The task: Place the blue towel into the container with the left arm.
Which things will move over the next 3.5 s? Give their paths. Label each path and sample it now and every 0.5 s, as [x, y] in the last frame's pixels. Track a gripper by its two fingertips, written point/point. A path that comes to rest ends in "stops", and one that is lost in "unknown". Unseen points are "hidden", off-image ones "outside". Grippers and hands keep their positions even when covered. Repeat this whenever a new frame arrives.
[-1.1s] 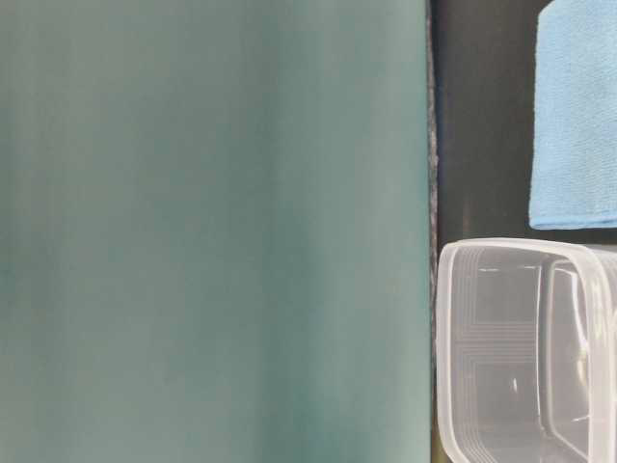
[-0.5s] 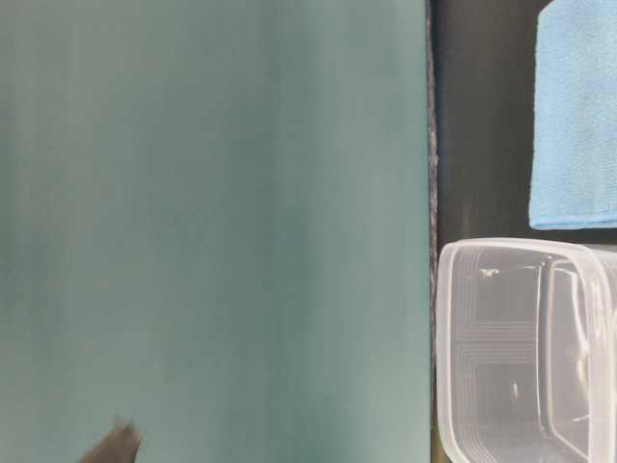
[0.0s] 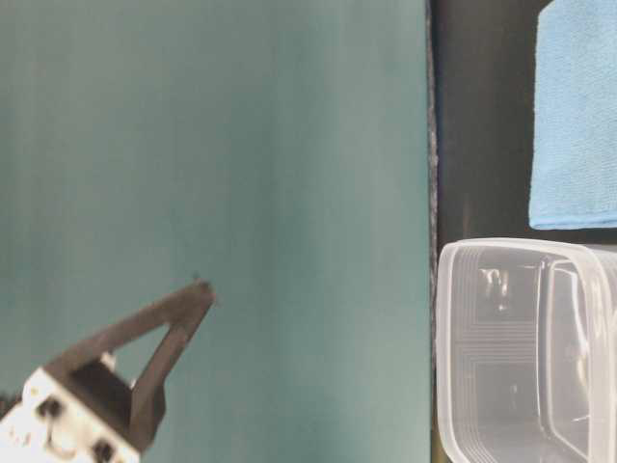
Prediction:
blue folded towel: [578, 114] [578, 114] [578, 114] [580, 113] [476, 131] [316, 169] [304, 348] [328, 359]
black robot gripper: [211, 293]/[202, 285] [377, 182]/[370, 174] [548, 95]/[543, 89] [615, 91]/[615, 87] [485, 121]/[484, 117] [286, 184]/[283, 179] [276, 364]/[273, 359] [300, 379]/[297, 373]

